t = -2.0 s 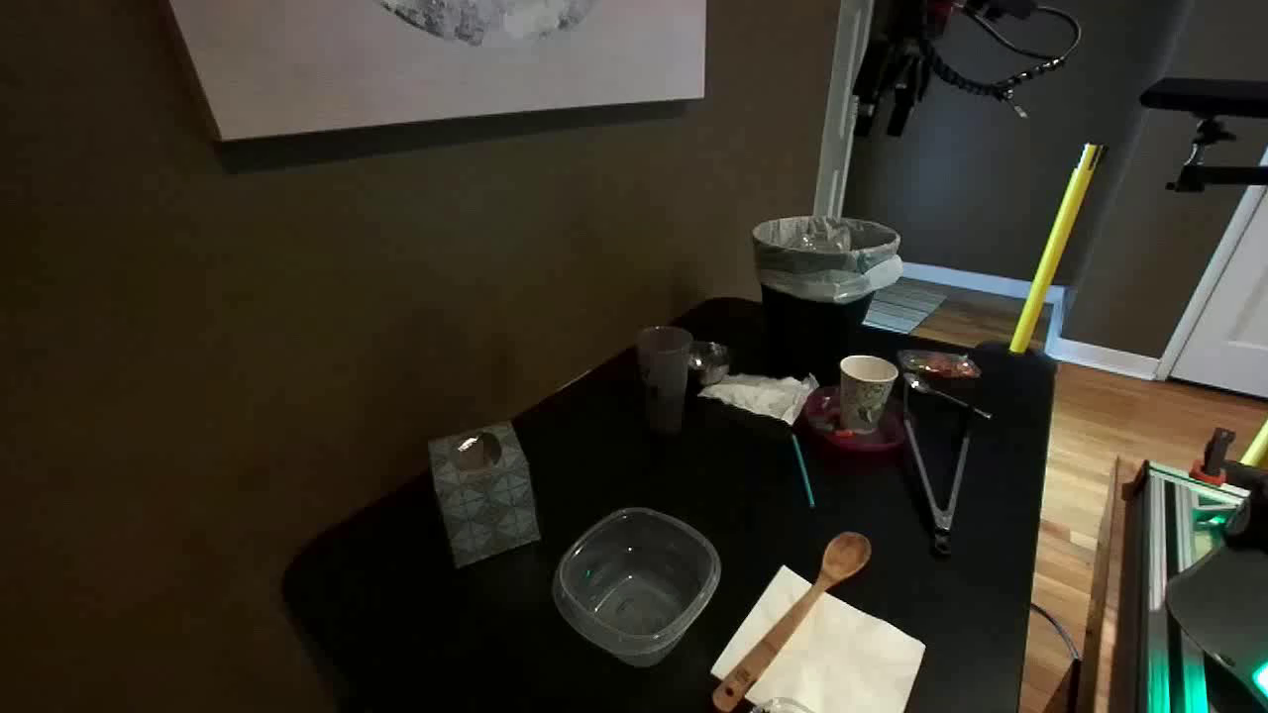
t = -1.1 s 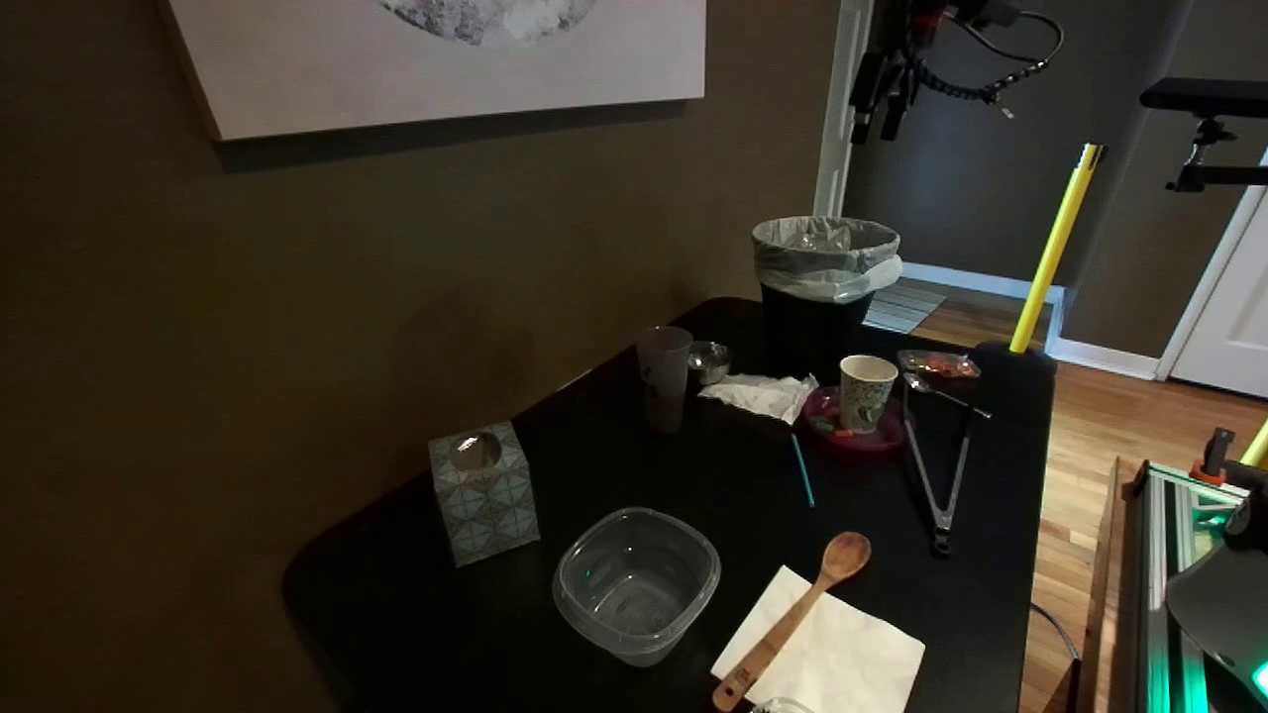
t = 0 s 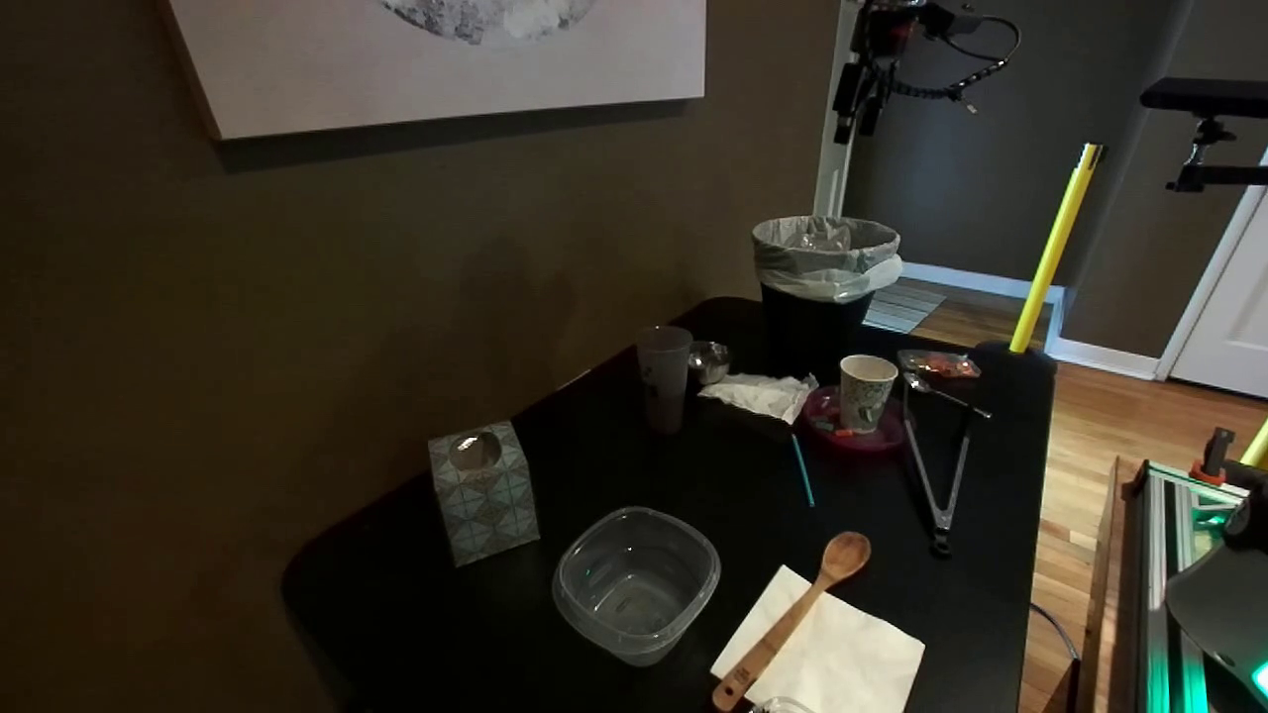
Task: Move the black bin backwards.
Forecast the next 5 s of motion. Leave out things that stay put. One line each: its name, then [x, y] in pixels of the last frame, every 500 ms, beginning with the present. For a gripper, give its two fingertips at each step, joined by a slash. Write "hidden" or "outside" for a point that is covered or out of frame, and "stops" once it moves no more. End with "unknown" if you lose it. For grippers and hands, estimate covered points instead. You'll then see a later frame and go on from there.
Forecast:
gripper: [867, 135]/[844, 144] [814, 146]/[803, 155] [772, 169]/[764, 173] [773, 167]/[764, 171] [763, 178]/[742, 196] [796, 200]/[771, 226] [803, 239]/[782, 259] [780, 246]/[765, 263] [765, 223]/[750, 241] [766, 233]/[748, 253] [771, 250]/[753, 264]

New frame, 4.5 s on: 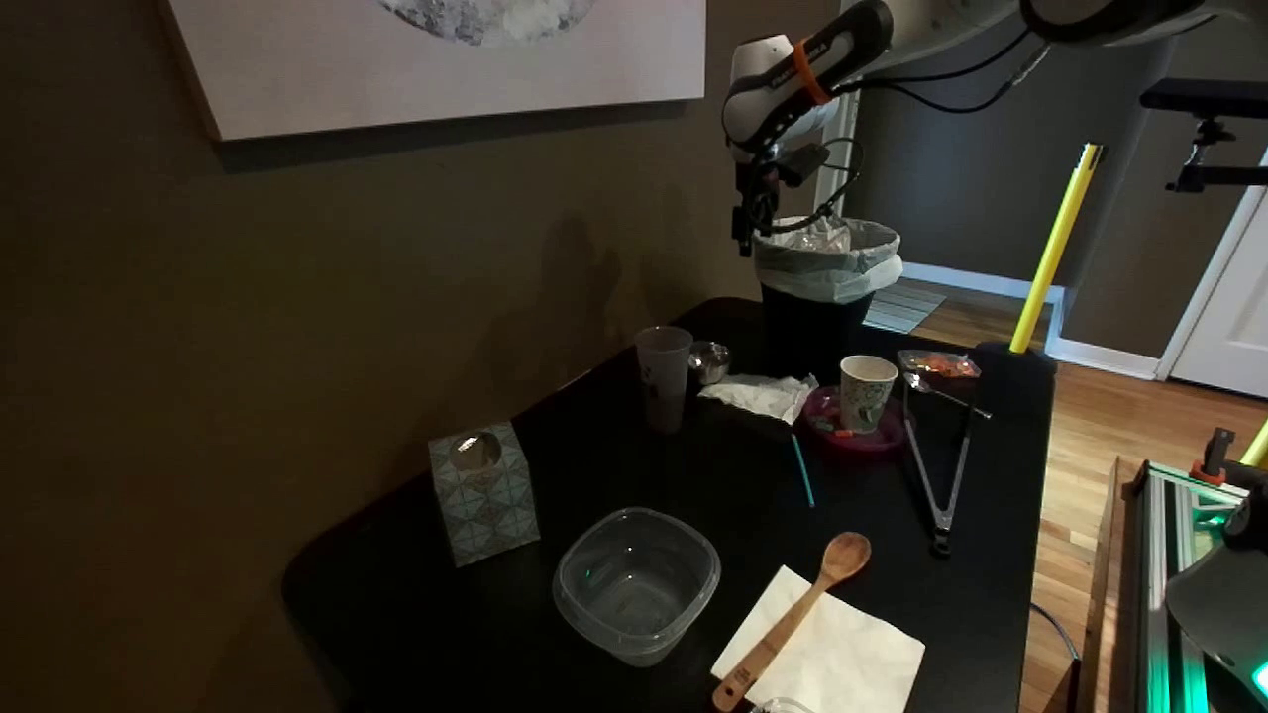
black bin with plastic liner: [820, 291] [817, 289] [814, 286] [794, 275] [765, 237] [761, 238] [756, 259] [752, 272] [750, 277] [745, 279] [733, 278]
gripper: [766, 236]/[748, 255] [771, 250]/[754, 263] [767, 255]/[764, 257] [755, 245]/[754, 246] [737, 213]/[736, 214] [745, 218]/[745, 220] [745, 245]/[745, 247] [732, 252]/[732, 254] [731, 254]/[730, 255] [729, 255]/[728, 256] [717, 255]/[716, 257]

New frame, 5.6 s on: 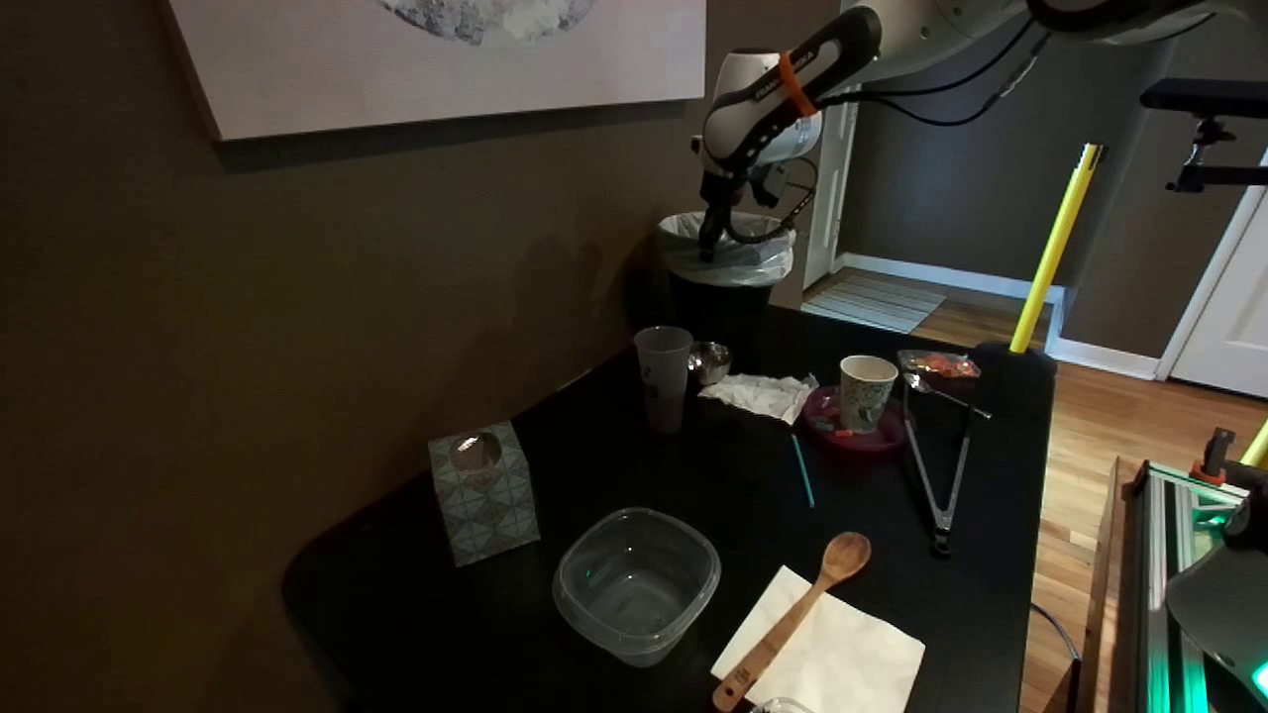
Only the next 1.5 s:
gripper: [708, 258]/[707, 259] [707, 258]/[706, 261] [714, 233]/[706, 249] [764, 167]/[754, 178]

